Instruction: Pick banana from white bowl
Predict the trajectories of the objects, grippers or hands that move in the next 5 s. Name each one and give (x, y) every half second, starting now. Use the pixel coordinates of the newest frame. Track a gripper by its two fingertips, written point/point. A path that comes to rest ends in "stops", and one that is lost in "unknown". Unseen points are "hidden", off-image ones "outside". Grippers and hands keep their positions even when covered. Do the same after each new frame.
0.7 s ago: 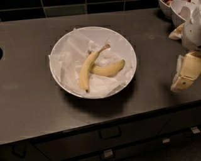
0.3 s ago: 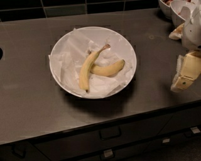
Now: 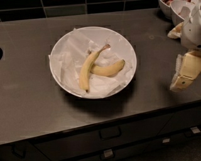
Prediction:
robot gripper: (168, 36)/(173, 90) (132, 33)/(147, 87) (118, 32)/(137, 86) (110, 32)/(130, 80) (104, 34)/(124, 75) (98, 36)/(117, 72) (92, 37)/(111, 71) (90, 43)/(109, 72) (90, 45)/(108, 73) (90, 47)/(107, 74) (89, 51)/(105, 75)

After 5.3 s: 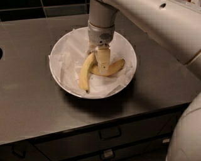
yellow banana with long stem: (88, 68) (89, 69) (89, 69) (89, 69) (89, 69) (88, 68) (88, 68) (89, 69) (89, 69) (94, 65) (102, 61)
robot gripper: (89, 52)/(102, 74) (90, 53)/(101, 73) (91, 53)/(101, 71) (91, 53)/(100, 72) (90, 54)/(98, 72) (90, 54)/(97, 71) (89, 56)/(95, 70) (91, 57)/(94, 68) (91, 57)/(95, 68) (96, 52)/(101, 63) (106, 45)/(110, 57)

